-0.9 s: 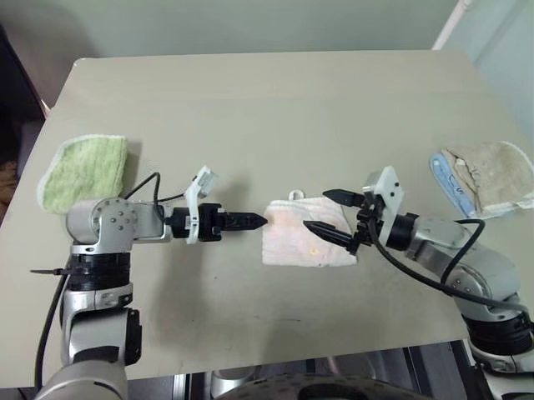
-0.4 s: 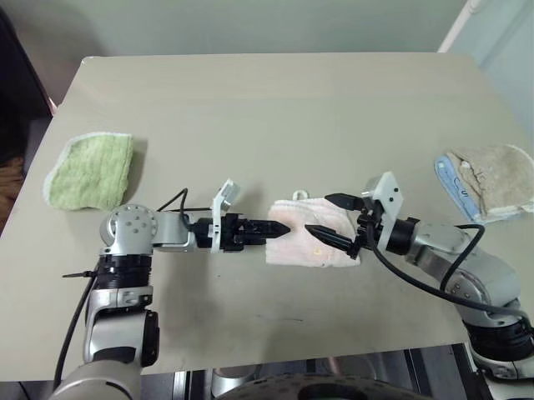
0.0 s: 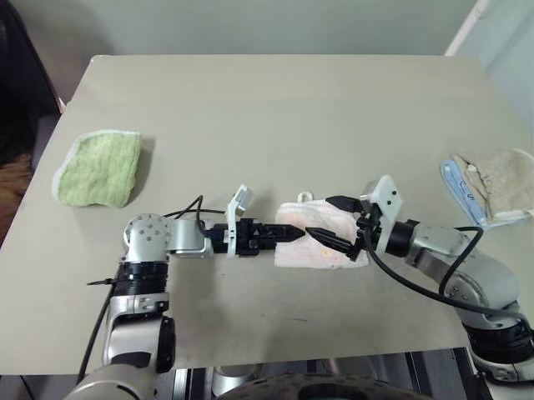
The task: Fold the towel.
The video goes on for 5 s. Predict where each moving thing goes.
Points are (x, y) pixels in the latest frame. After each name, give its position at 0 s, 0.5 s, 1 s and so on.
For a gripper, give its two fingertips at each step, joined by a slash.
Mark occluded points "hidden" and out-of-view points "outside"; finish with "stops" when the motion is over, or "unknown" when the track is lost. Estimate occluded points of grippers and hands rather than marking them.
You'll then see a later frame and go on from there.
pink towel: (320, 234) (329, 234) (329, 234) (292, 193) (248, 102) (132, 60) (128, 65) (88, 85) (36, 114) (40, 88) (52, 133)
left gripper: (305, 233)/(297, 235) (311, 238)/(308, 239) (308, 236)/(306, 237) (279, 185)/(277, 187) (237, 93)/(235, 95) (126, 48)/(126, 53) (124, 52)/(124, 57) (72, 73)/(73, 78) (21, 99)/(22, 104) (16, 74)/(18, 79) (31, 131)/(33, 136)
right gripper: (325, 199)/(305, 228) (357, 177)/(335, 204) (368, 187)/(345, 215) (365, 185)/(342, 212) (360, 174)/(339, 201) (354, 176)/(335, 202) (354, 175)/(335, 202) (343, 175)/(325, 205) (336, 181)/(322, 212) stops

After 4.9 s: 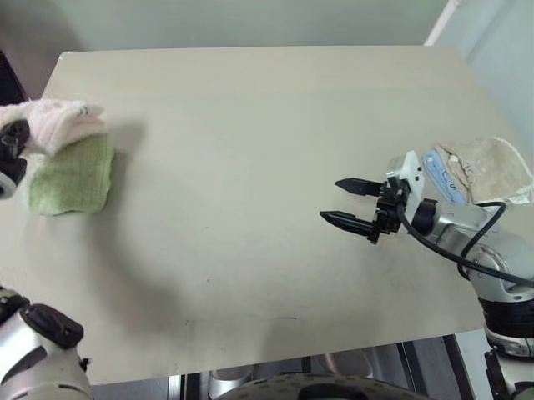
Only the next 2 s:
pink towel: (50, 127) (58, 154) stops
left gripper: (26, 122)/(28, 127) (52, 168)/(53, 172) (64, 158)/(65, 177) (100, 183)/(96, 194) (184, 171)/(197, 188)
right gripper: (335, 183)/(320, 213) (334, 182)/(319, 212) (334, 184)/(319, 214) (338, 182)/(323, 212) (351, 183)/(333, 213)

